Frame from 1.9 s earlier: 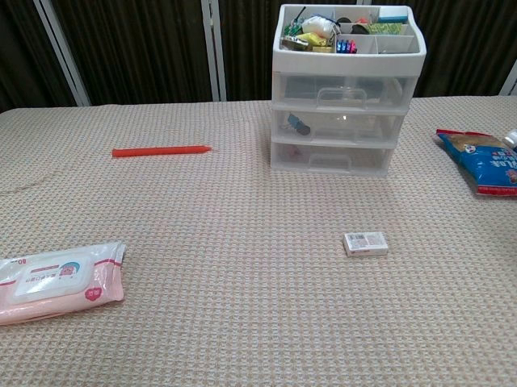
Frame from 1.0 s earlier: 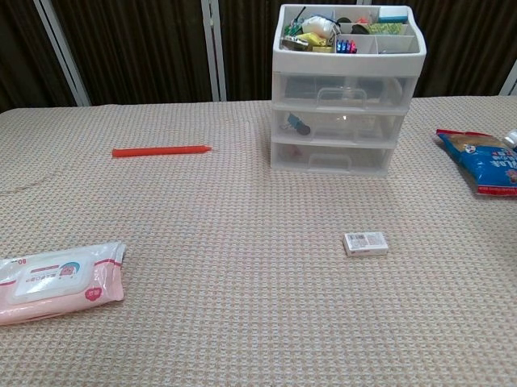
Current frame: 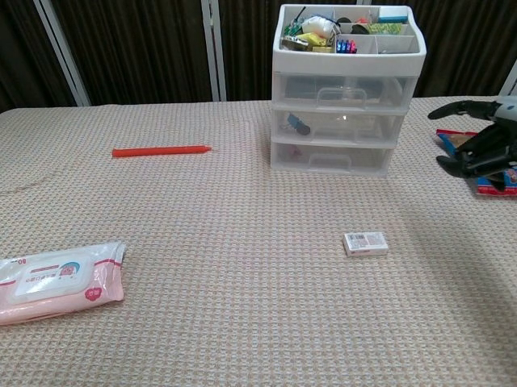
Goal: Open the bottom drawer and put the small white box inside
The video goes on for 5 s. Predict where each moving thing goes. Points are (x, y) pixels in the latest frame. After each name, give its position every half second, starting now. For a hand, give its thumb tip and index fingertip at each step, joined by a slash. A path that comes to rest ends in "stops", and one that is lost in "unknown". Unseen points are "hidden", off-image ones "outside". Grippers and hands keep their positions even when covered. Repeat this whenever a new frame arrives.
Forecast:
translucent plastic drawer with blue clip: (336, 123) (336, 123) (336, 123) (336, 123) (336, 123) (336, 123) (334, 124) (328, 127) (326, 132) stops
right robot hand: (438, 159)/(429, 117) (355, 164)/(358, 146) (329, 154)/(329, 146) (314, 147)/(309, 146) (316, 144)/(305, 144) (321, 140)/(308, 139) (324, 140)/(308, 140) (318, 144)/(301, 144) (295, 161)/(294, 162) (301, 165)/(301, 153) (342, 145)/(342, 121)

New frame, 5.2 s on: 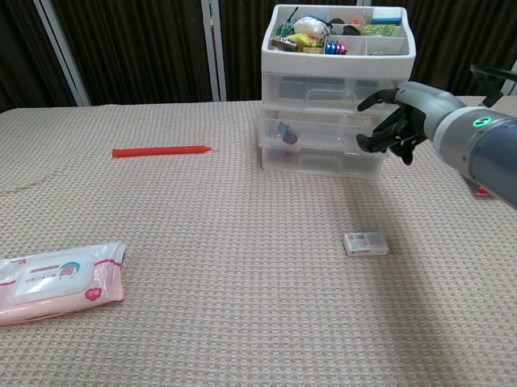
small white box: (365, 244) (365, 244) (365, 244) (365, 244) (365, 244) (365, 244) (365, 244) (365, 244) (366, 244) (361, 239) (346, 203)
translucent plastic drawer with blue clip: (326, 133) (326, 133) (326, 141) (327, 151) stops
right robot hand: (359, 137)/(359, 109) (367, 145)/(364, 132) (368, 151)/(364, 147) (368, 168)/(367, 151) (365, 188)/(368, 142) (377, 211)/(373, 156) (386, 251)/(377, 205) (378, 256)/(371, 222) (373, 252)/(368, 230) (368, 248)/(362, 226) (354, 213)/(347, 190)

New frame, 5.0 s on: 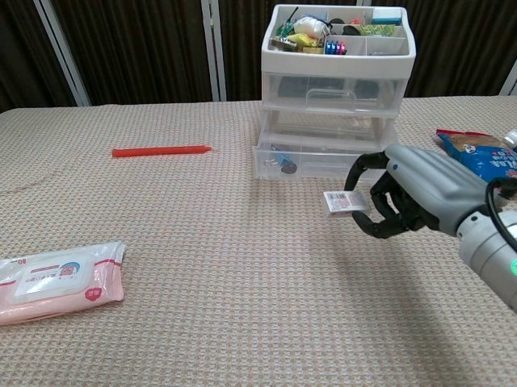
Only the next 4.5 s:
small white box: (346, 203) (357, 121) (354, 152) (354, 152) (354, 152) (354, 152) (354, 151) (354, 142) (353, 129) (357, 124)
translucent plastic drawer with blue clip: (328, 155) (328, 155) (328, 155) (328, 155) (328, 155) (328, 155) (328, 153) (329, 143) (329, 128) (334, 124)
right robot hand: (354, 213)/(347, 190) (363, 131)/(359, 110) (368, 145)/(365, 102) (370, 154)/(366, 100) (422, 196)/(367, 142) (400, 212)/(338, 187) (385, 214)/(324, 193) (378, 200)/(322, 180) (377, 179)/(329, 160) (387, 177)/(340, 157)

